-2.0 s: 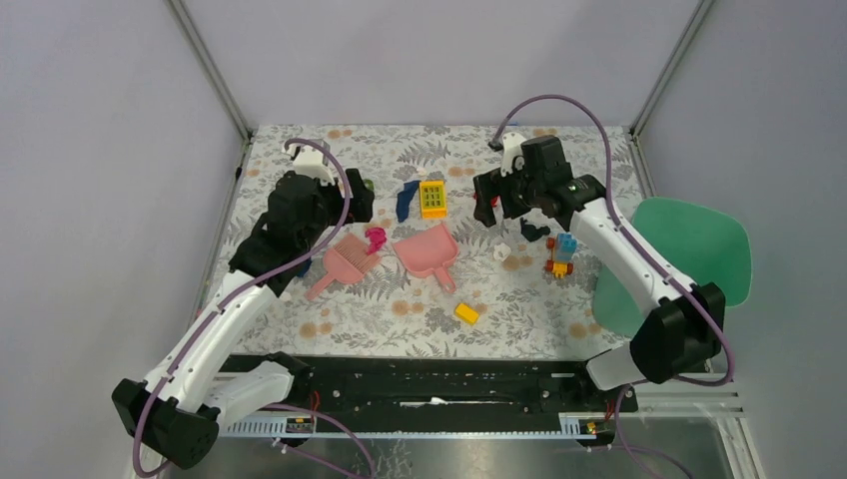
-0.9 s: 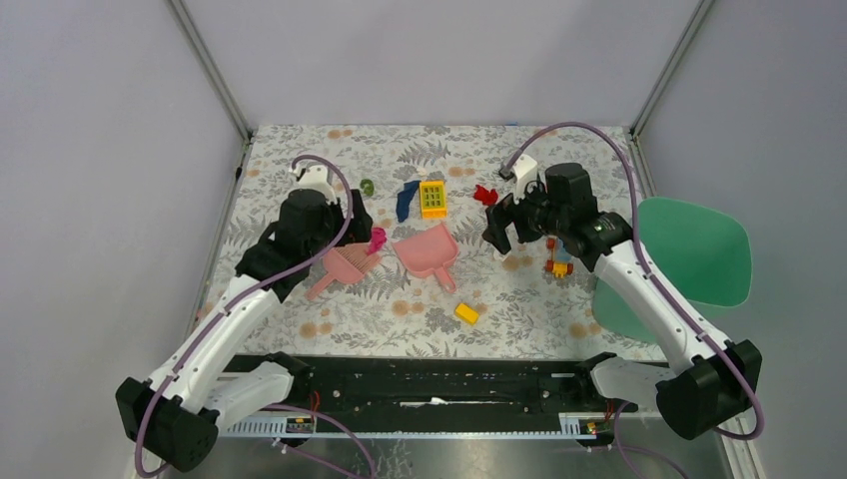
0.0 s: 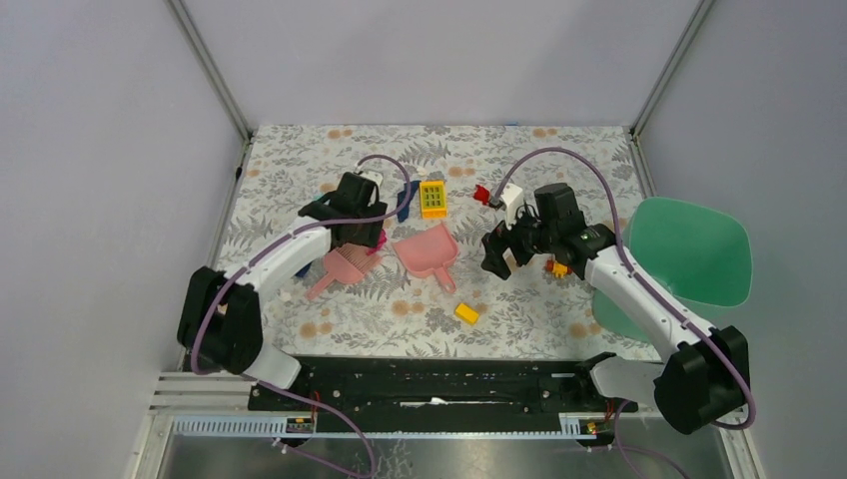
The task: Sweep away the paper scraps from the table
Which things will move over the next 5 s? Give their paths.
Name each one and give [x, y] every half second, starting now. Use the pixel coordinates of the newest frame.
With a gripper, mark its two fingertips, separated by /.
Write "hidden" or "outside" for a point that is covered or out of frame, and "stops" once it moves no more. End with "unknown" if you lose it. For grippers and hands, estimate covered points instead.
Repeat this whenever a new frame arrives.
pink hand brush: [344, 265] [344, 265] [345, 266] [345, 267] [365, 288] [407, 295] [444, 303] [448, 309] [428, 292] [431, 298] [434, 287]
robot's left gripper: [348, 232]/[372, 239] [355, 250]/[376, 257] [365, 262]/[378, 268] [373, 269]/[374, 269] [387, 273]/[387, 273] [421, 271]/[421, 271] [444, 275]/[444, 275] [460, 285]/[460, 285] [464, 275]/[464, 275] [417, 249]/[436, 281] [406, 268]/[423, 292]
robot's right gripper: [482, 265]/[503, 240] [483, 268]/[504, 242] [484, 270]/[505, 243] [484, 270]/[505, 243] [482, 284]/[495, 252] [478, 292]/[481, 258] [467, 277]/[465, 245] [460, 291]/[453, 258] [461, 294]/[461, 294] [465, 297]/[465, 297] [467, 287]/[467, 287]

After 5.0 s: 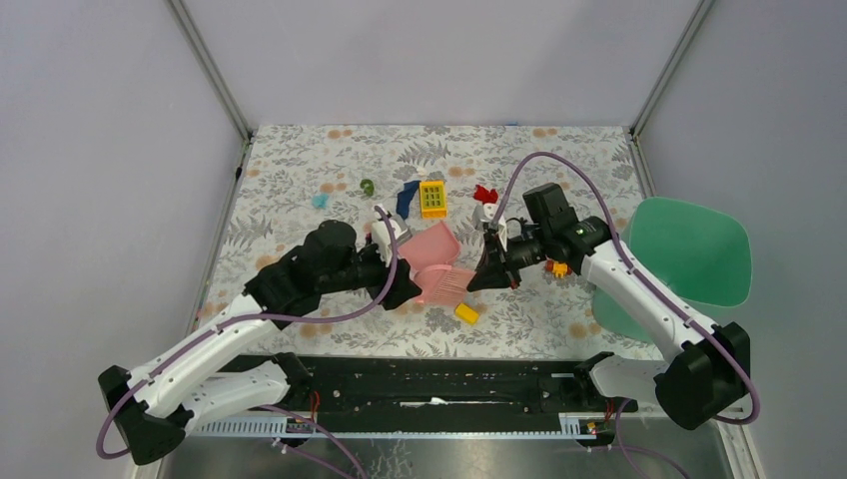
pink hand brush: [434, 286] [436, 294] [441, 300] [443, 301] [455, 316] [458, 319] [458, 319] [460, 320] [458, 317] [459, 316] [441, 300]
robot's left gripper: [408, 269]/[422, 290] [414, 279]/[423, 293] [423, 284]/[430, 298] [421, 275]/[432, 294] [408, 282]/[421, 304] [412, 296]/[421, 316] [417, 306]/[420, 314] [420, 312]/[421, 315] [419, 309]/[420, 311] [422, 307]/[423, 309] [427, 308]/[428, 310]
robot's right gripper: [467, 287]/[467, 287] [470, 295]/[466, 267] [452, 291]/[447, 265] [448, 283]/[448, 282] [462, 300]/[462, 299] [465, 301]/[465, 301] [465, 301]/[465, 301] [467, 302]/[466, 301] [467, 307]/[462, 284] [466, 303]/[466, 302] [465, 304]/[465, 302]

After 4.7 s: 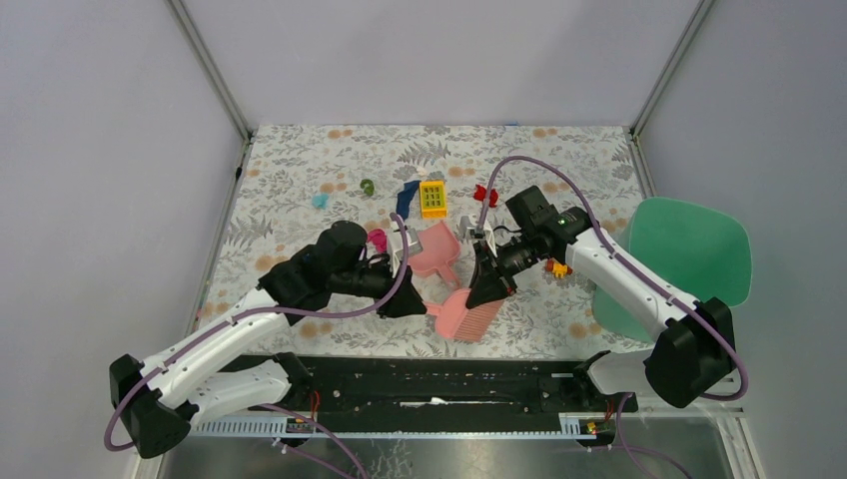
pink hand brush: [461, 316] [422, 285] [383, 253] [359, 246] [341, 246] [341, 246] [345, 247] [354, 247] [401, 237] [471, 222] [527, 217]
pink dustpan: [430, 251] [430, 251] [430, 251] [428, 253] [425, 254] [425, 254] [426, 255] [437, 243] [504, 171] [545, 145] [557, 146]
robot's left gripper: [426, 306]/[428, 310] [425, 307]/[426, 309] [375, 260]/[377, 261] [330, 257]/[332, 258] [331, 259]/[333, 259] [331, 260]/[334, 260] [332, 260]/[335, 260] [343, 261]/[345, 261] [380, 252]/[382, 252] [453, 239]/[455, 239] [522, 219]/[524, 219]
robot's right gripper: [466, 304]/[465, 302] [466, 307]/[463, 293] [459, 260]/[473, 243] [442, 282]/[461, 261] [448, 280]/[460, 268] [450, 280]/[459, 270] [452, 282]/[460, 274] [465, 271]/[472, 263] [530, 214]/[541, 209] [568, 196]/[579, 191] [574, 195]/[587, 190]

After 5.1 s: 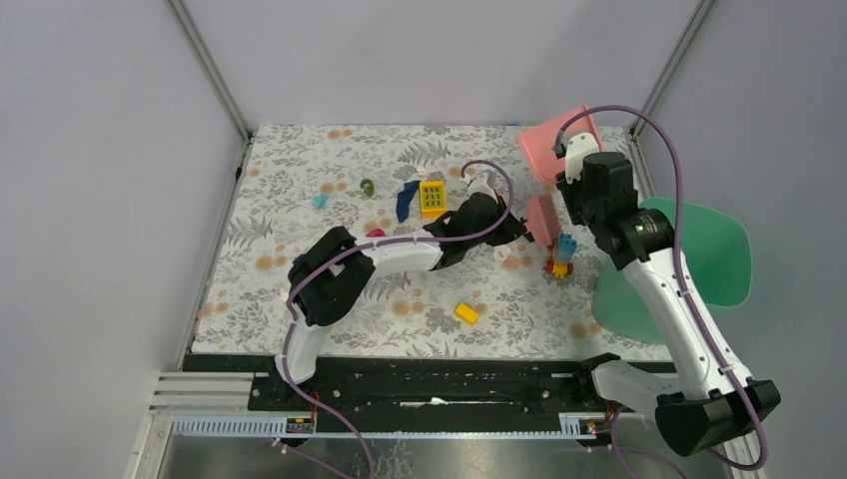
pink hand brush: [536, 221] [523, 224] [494, 222] [455, 220] [492, 208] [472, 224] [442, 216] [492, 220] [495, 234] [441, 241] [394, 227]
pink dustpan: [559, 147] [549, 161] [543, 165] [531, 193] [546, 202] [536, 228] [537, 226] [554, 177] [551, 170] [533, 192] [512, 236]
black paper scrap: [531, 230] hidden [515, 228] [512, 228] [513, 229] [513, 235] [513, 236] [524, 239] [520, 246] [475, 263] [451, 271]
white paper scrap: [502, 251] [502, 251] [502, 251] [502, 251] [502, 251] [502, 251] [502, 251] [502, 251] hidden hidden [413, 263]
robot's left gripper: [523, 227]/[524, 227] [512, 231]/[513, 230] [482, 231]/[484, 231] [436, 226]/[438, 226] [483, 215]/[484, 214] [462, 231]/[464, 231] [428, 228]/[431, 228] [487, 220]/[489, 220] [490, 237]/[491, 236] [420, 255]/[422, 254] [379, 230]/[381, 230]
robot's right gripper: [575, 200]/[587, 195] [568, 209]/[580, 204] [568, 212]/[579, 206] [563, 233]/[573, 225] [582, 237]/[592, 230] [574, 255]/[583, 247] [574, 255]/[583, 247] [579, 213]/[590, 208] [574, 219]/[585, 214] [563, 233]/[573, 226] [549, 267]/[556, 258]

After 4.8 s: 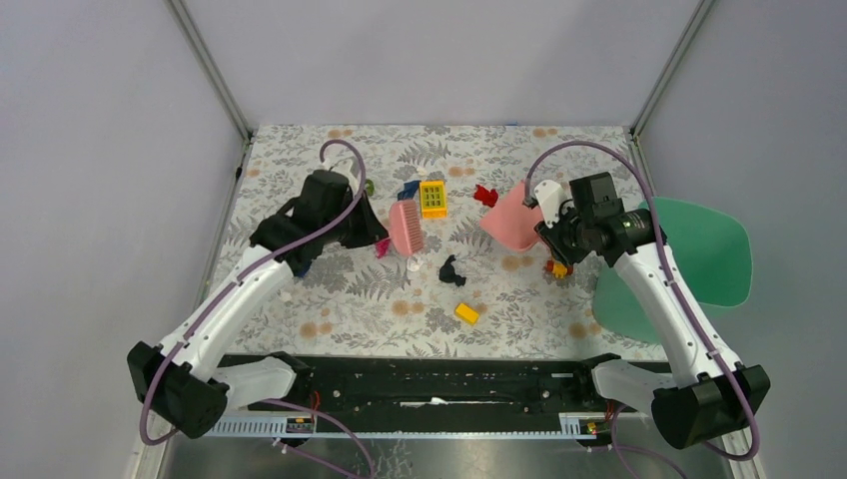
pink hand brush: [400, 228] [380, 226] [395, 243] [435, 259] [450, 261] [461, 219] [474, 184] [473, 203] [441, 244] [413, 251] [387, 249]
pink dustpan: [515, 220] [504, 273] [510, 277] [492, 282] [488, 283] [495, 279] [501, 277] [503, 279] stops
black paper scrap: [451, 271] [451, 271] [451, 271] [483, 284] [494, 286] [500, 282] [505, 281] [506, 283] [506, 283] [503, 284] [497, 285]
white paper scrap: [413, 263] [413, 263] [413, 263] [458, 278] [474, 283] [467, 278] [461, 274] [461, 274] [460, 276] stops
red paper scrap: [486, 196] [486, 196] [486, 196] [486, 196] [486, 196] [486, 196] [485, 196] [474, 214] [444, 254] [425, 270] [425, 270]
robot's left gripper: [384, 234]/[386, 234] [370, 225]/[373, 225] [394, 233]/[396, 234] [423, 253]/[425, 254] [439, 258]/[441, 259] [427, 218]/[429, 219] [472, 182]/[473, 181] [459, 203]/[460, 201] [423, 259]/[424, 258] [410, 232]/[412, 232] [378, 245]/[380, 246]
robot's right gripper: [554, 255]/[562, 247] [549, 284]/[553, 274] [554, 282]/[556, 272] [536, 292]/[539, 283] [531, 297]/[534, 288] [534, 298]/[539, 289] [541, 300]/[548, 292] [543, 304]/[550, 296] [541, 299]/[548, 292] [549, 299]/[554, 290] [553, 293]/[557, 283]

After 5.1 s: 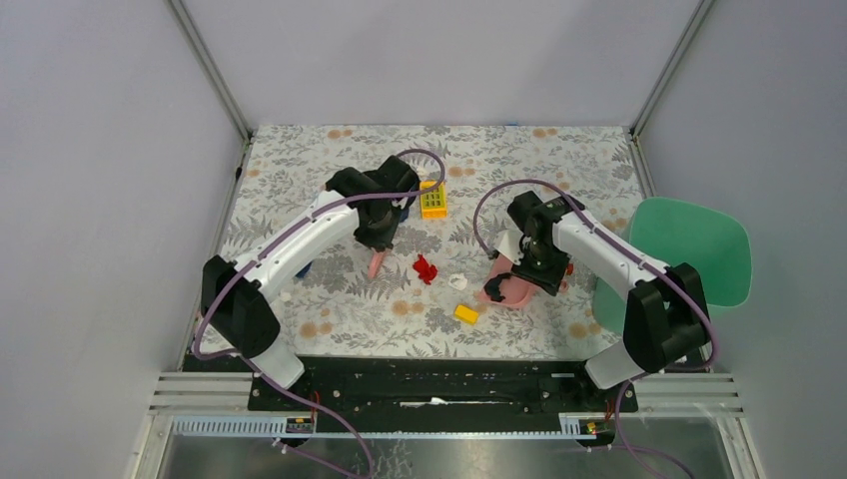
pink hand brush: [377, 258] [432, 260] [458, 261] [453, 240] [418, 239] [402, 267] [409, 269] [415, 274] [417, 279] stops
pink dustpan: [510, 282] [496, 282] [490, 282] [485, 275] [482, 237] [486, 202] [531, 188] [588, 187] [644, 186] [722, 192] [741, 241]
black paper scrap: [496, 286] [492, 287] [499, 285] [495, 273] [491, 236] [498, 208] [542, 202] [595, 201] [644, 202] hidden hidden
white paper scrap: [458, 282] [470, 281] [482, 276] [480, 261] [475, 220] [483, 188] [533, 180] [594, 179] hidden hidden hidden
red paper scrap: [425, 270] [453, 281] [476, 288] [472, 276] [466, 237] [472, 204] [518, 188] [576, 185] [628, 184] [677, 204] [664, 282]
robot's left gripper: [376, 248]/[378, 249] [419, 257]/[421, 257] [457, 260]/[459, 260] [442, 236]/[444, 237] [394, 222]/[397, 223] [389, 280]/[391, 280] [393, 276]/[395, 276] [397, 281]/[399, 281] [399, 283]/[401, 284] stops
robot's right gripper: [553, 293]/[556, 284] [541, 297]/[544, 288] [533, 299]/[537, 291] [527, 296]/[532, 287] [522, 272]/[527, 263] [529, 238]/[536, 229] [569, 234]/[579, 227] [621, 238]/[634, 232] [663, 242]/[678, 238] [733, 263]/[752, 258] [765, 285]/[780, 274]

